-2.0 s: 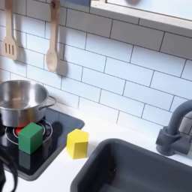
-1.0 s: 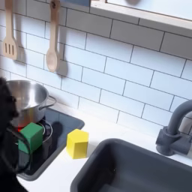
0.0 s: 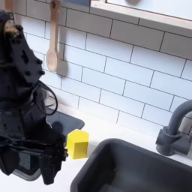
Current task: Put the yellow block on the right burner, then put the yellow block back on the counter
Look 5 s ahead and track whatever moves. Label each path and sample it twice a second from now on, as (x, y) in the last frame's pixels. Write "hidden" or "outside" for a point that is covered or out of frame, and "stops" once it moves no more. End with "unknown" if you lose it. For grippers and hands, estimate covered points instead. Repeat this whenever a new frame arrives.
gripper: (30, 168) (39, 161) (48, 150) (61, 144) (65, 143) (67, 143) (68, 143) (71, 140) (74, 141) (76, 141) (76, 141)

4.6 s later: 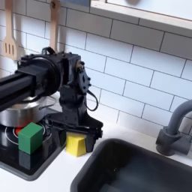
yellow pentagonal block: (76, 142) (77, 140) (78, 138) (81, 137) (83, 136) stops
gripper: (76, 141) (75, 142) (75, 141) (76, 140) (71, 131) (70, 131) (71, 131) (79, 129) (81, 131) (83, 133) (83, 133)

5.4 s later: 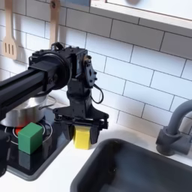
yellow pentagonal block: (83, 135) (82, 136) (77, 132) (67, 135) (57, 137) (46, 142) (33, 148) (29, 150) (25, 153) (20, 155) (22, 153)
gripper: (82, 133) (82, 134) (79, 130) (71, 127) (56, 134) (44, 138) (32, 144) (15, 152) (4, 152) (14, 153) (24, 151)

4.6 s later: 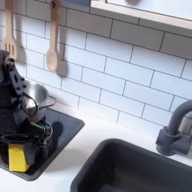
yellow pentagonal block: (20, 156) (23, 153) (27, 149) (30, 146) stops
green cube: (31, 138) hidden hidden hidden (35, 131) stops
gripper: (16, 153) (25, 150) (27, 147) (28, 144) (27, 147) (27, 144) (15, 133) (1, 119) outside outside outside

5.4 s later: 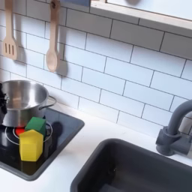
gripper: outside outside outside outside outside outside outside outside outside (5, 95) (10, 101)

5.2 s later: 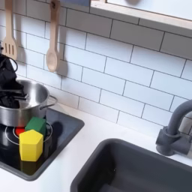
steel pot: (22, 103) (22, 105) (21, 107) stops
gripper: (11, 104) (10, 108) (8, 109) (8, 109) (4, 99) (5, 96) (2, 87) (0, 90) (1, 108) (6, 124) (14, 128)

